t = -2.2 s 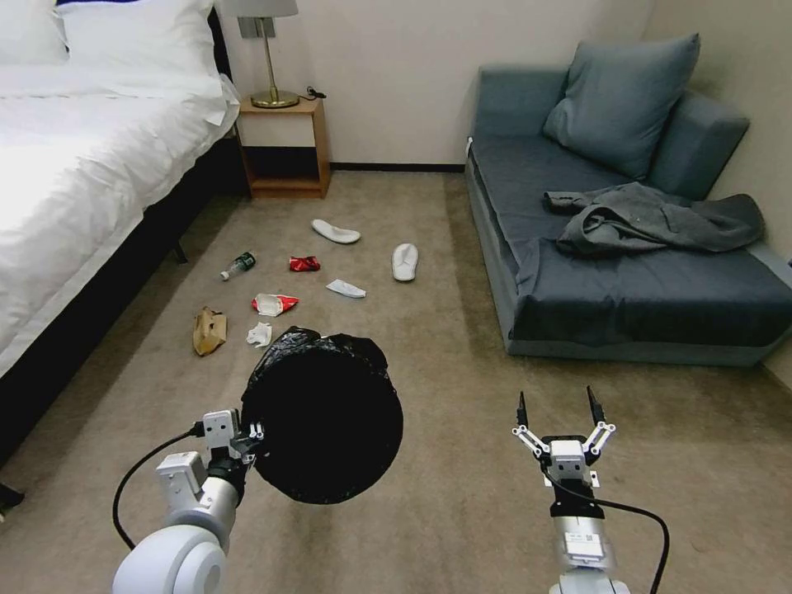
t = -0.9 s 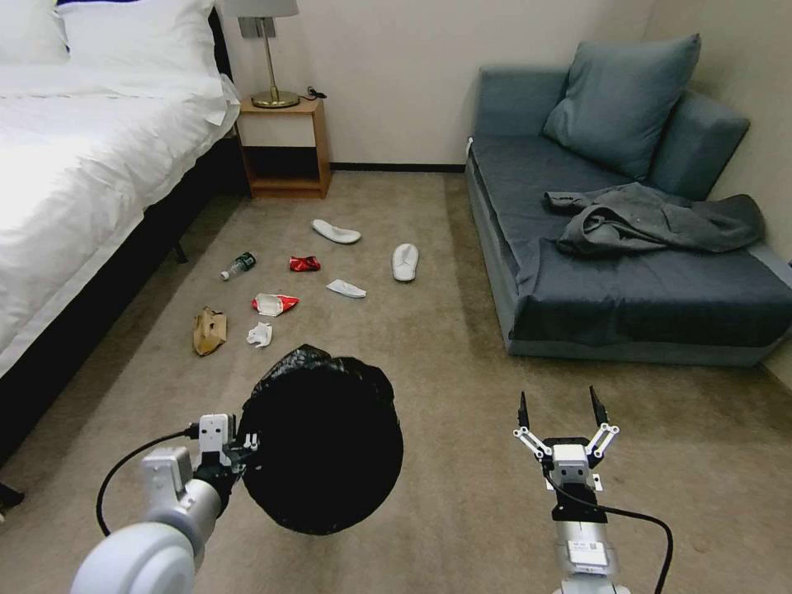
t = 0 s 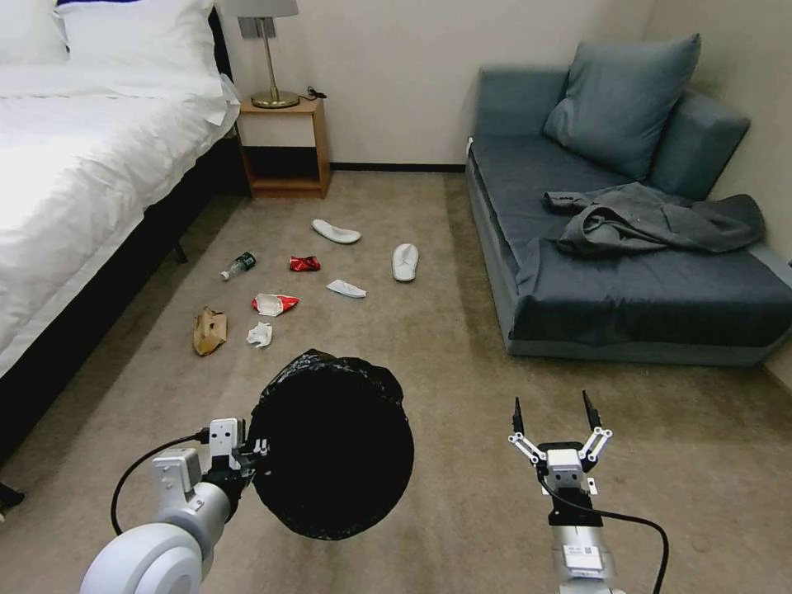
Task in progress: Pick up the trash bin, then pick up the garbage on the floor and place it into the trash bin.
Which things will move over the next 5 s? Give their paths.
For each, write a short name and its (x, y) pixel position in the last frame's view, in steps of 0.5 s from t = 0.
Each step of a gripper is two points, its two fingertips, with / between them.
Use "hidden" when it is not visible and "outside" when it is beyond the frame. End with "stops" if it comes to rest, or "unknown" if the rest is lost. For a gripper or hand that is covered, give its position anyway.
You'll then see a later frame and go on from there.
trash bin with black liner: (332, 444) (334, 445) (332, 448) (331, 451) (320, 454) (314, 455) (310, 462) (307, 463) (306, 456) (305, 447) (303, 438)
robot's left gripper: (271, 430)/(272, 429) (273, 432)/(273, 432) (275, 442)/(276, 442) (271, 443)/(272, 443) (264, 451)/(264, 451) (252, 443)/(253, 443) (248, 453)/(249, 453) (245, 453)/(245, 453) (239, 447)/(239, 447) (239, 444)/(240, 444) (237, 429)/(238, 429)
robot's right gripper: (585, 396)/(518, 402) (580, 395)/(513, 402) (580, 395)/(514, 402) (580, 395)/(514, 401) (576, 399)/(510, 406) (581, 396)/(513, 401) (575, 395)/(507, 402) (561, 399)/(502, 407) (556, 400)/(497, 410) (557, 399)/(496, 409) (554, 400)/(491, 411)

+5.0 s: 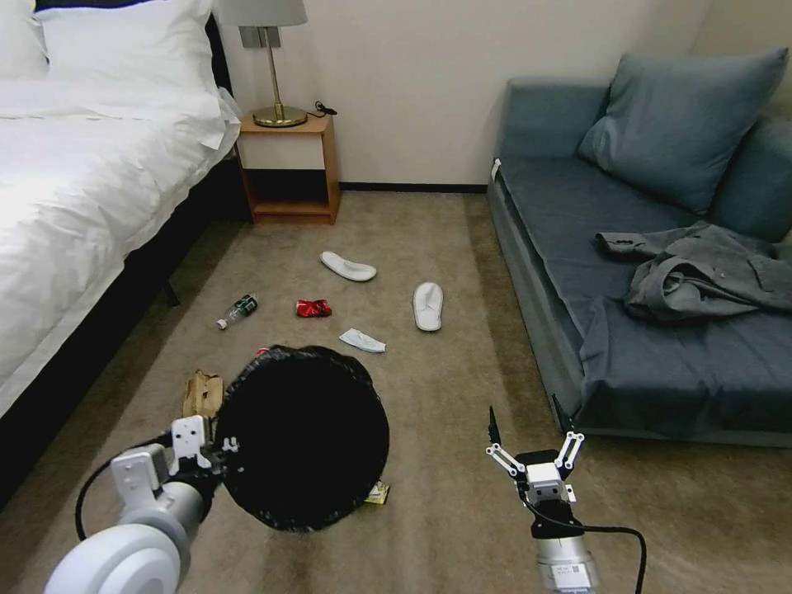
trash bin with black liner: (303, 438) (263, 409) (259, 403) (269, 408) (275, 411) (279, 414) (283, 418) (287, 420) (292, 420) (298, 424) (302, 431)
gold snack wrapper: (348, 488) (348, 488) (354, 488) (381, 488) (421, 488) (422, 511) (423, 535) stops
crumpled white tissue: (356, 484) (356, 484) (362, 484) (388, 484) (426, 484) (427, 507) (429, 529) stops
robot's left gripper: (237, 429)/(238, 429) (189, 402)/(190, 402) (200, 405)/(201, 405) (205, 407)/(205, 407) (210, 408)/(210, 408) (218, 414)/(219, 414) (220, 416)/(220, 416) (223, 416)/(223, 416) (229, 416)/(230, 416) (234, 417)/(234, 417) (242, 429)/(242, 429)
robot's right gripper: (554, 400)/(491, 411) (532, 400)/(471, 414) (540, 398)/(479, 410) (537, 403)/(477, 416) (538, 403)/(477, 415) (536, 403)/(481, 416) (540, 406)/(480, 419) (533, 406)/(472, 419) (512, 435)/(458, 459) (512, 453)/(476, 499) (522, 434)/(495, 482)

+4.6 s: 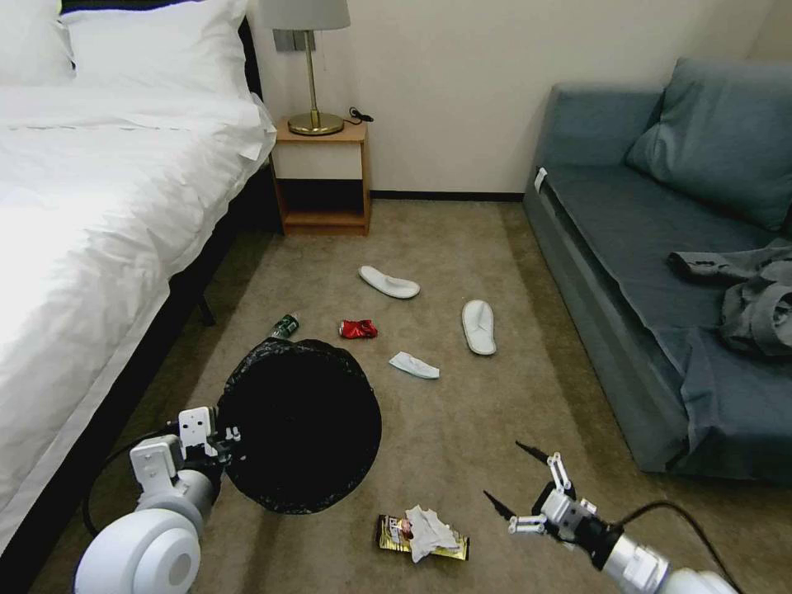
robot's right gripper: (518, 448)/(485, 496) (513, 439)/(487, 488) (477, 479)/(456, 529) (453, 501)/(436, 554) (435, 513)/(419, 564) (431, 516)/(415, 566) (437, 515)/(421, 562) (435, 513)/(420, 559) (436, 513)/(422, 558) (432, 515)/(419, 557) (429, 522)/(423, 540)

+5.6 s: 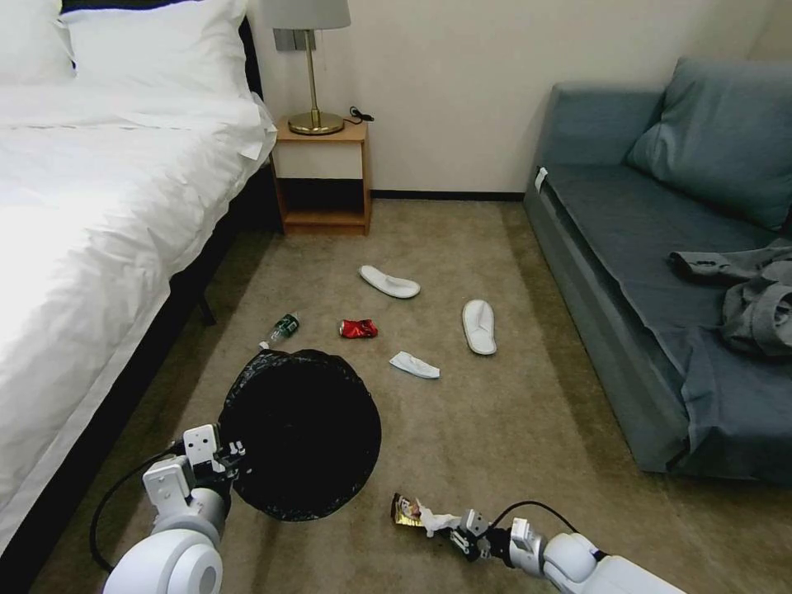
trash bin with black liner: (301, 434) (302, 439) (316, 449) (356, 457) (382, 455) (401, 454) (404, 437) (392, 423) (379, 411) (385, 413) (389, 414)
gold snack wrapper: (429, 520) (444, 479) (462, 429) (469, 390) (444, 385) (416, 363) (368, 368) (361, 384) (365, 401) (361, 404) (359, 407)
crumpled white tissue: (438, 520) (456, 482) (478, 433) (493, 396) (474, 392) (444, 375) (395, 381) (387, 396) (390, 412) (385, 413) (382, 414)
robot's left gripper: (238, 434)/(238, 434) (240, 436)/(240, 436) (252, 447)/(252, 447) (298, 452)/(298, 452) (328, 435)/(328, 435) (352, 433)/(352, 433) (355, 422)/(356, 422) (340, 400)/(340, 400) (329, 396)/(329, 395) (336, 400)/(337, 400) (339, 399)/(339, 399)
robot's right gripper: (432, 525)/(432, 525) (449, 493)/(449, 494) (462, 436)/(462, 436) (484, 399)/(484, 399) (459, 394)/(459, 394) (440, 386)/(439, 386) (384, 368)/(383, 368) (370, 404)/(369, 405) (374, 412)/(374, 412) (372, 408)/(372, 408) (367, 414)/(367, 415)

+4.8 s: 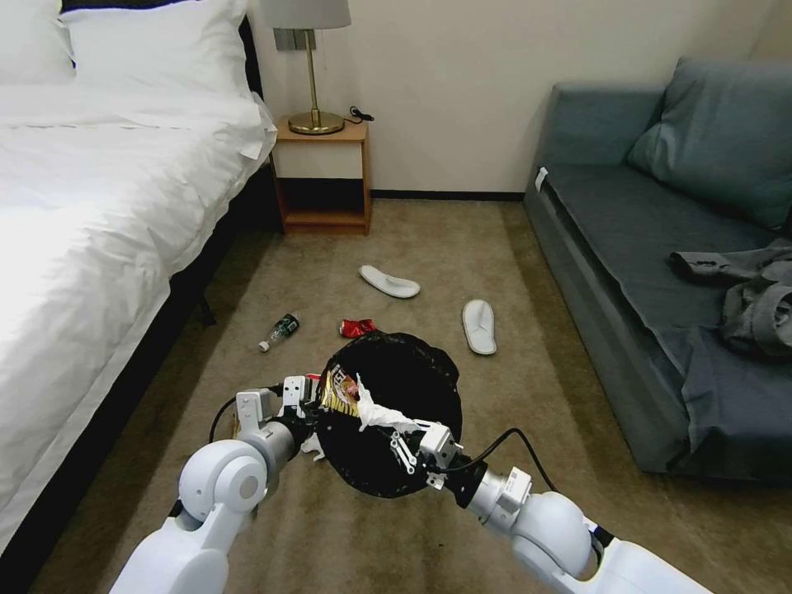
trash bin with black liner: (389, 415) (388, 412) (386, 408) (393, 411) (395, 412) (388, 413) (370, 401) (348, 381) (332, 355) (333, 352) (339, 378)
gold snack wrapper: (359, 406) (361, 407) (368, 407) (370, 425) (376, 433) (374, 434) (358, 421) (337, 401) (320, 374) (321, 373) (328, 401)
crumpled white tissue: (382, 413) (384, 415) (389, 417) (388, 426) (402, 421) (408, 415) (392, 403) (372, 383) (355, 353) (353, 349) (359, 383)
robot's left gripper: (338, 398)/(338, 398) (336, 394)/(337, 394) (335, 392)/(335, 392) (343, 396)/(343, 396) (343, 395)/(343, 395) (339, 394)/(340, 394) (327, 401)/(328, 401) (307, 396)/(308, 396) (270, 344)/(270, 344) (273, 334)/(273, 334) (286, 381)/(286, 381)
robot's right gripper: (368, 413)/(368, 413) (370, 417)/(370, 417) (374, 417)/(374, 417) (385, 401)/(366, 424) (400, 390)/(363, 435) (401, 387)/(363, 433) (399, 314)/(354, 360) (453, 285)/(401, 325) (538, 330)/(484, 343) (553, 343)/(498, 350) (539, 353)/(485, 364)

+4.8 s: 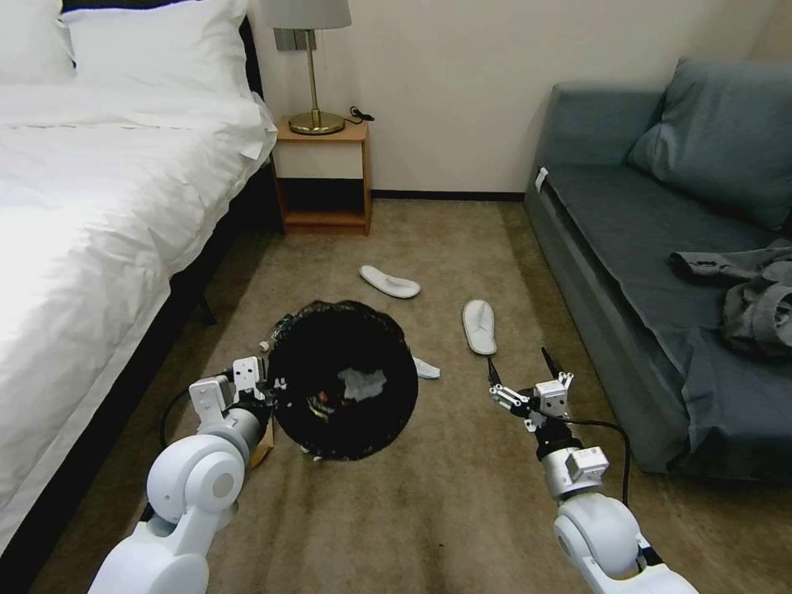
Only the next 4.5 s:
trash bin with black liner: (342, 380) (336, 376) (330, 373) (327, 370) (326, 367) (317, 348) (312, 338) (314, 334) stops
gold snack wrapper: (330, 402) (325, 400) (319, 397) (316, 395) (316, 392) (307, 375) (304, 366) (307, 363) stops
crumpled white tissue: (361, 384) (357, 382) (352, 379) (350, 376) (349, 373) (340, 354) (337, 344) (339, 340) stops
robot's left gripper: (287, 370)/(287, 370) (285, 387)/(285, 387) (276, 369)/(276, 369) (268, 366)/(268, 366) (270, 366)/(270, 366) (261, 348)/(261, 348) (257, 340)/(258, 340) (260, 336)/(260, 336) stops
robot's right gripper: (545, 351)/(491, 360) (534, 362)/(482, 374) (528, 364)/(476, 379) (502, 373)/(452, 392) (477, 401)/(432, 428) (418, 414)/(381, 453) (334, 460)/(309, 509) (315, 467)/(298, 521) (297, 495)/(291, 553) (303, 509)/(300, 564)

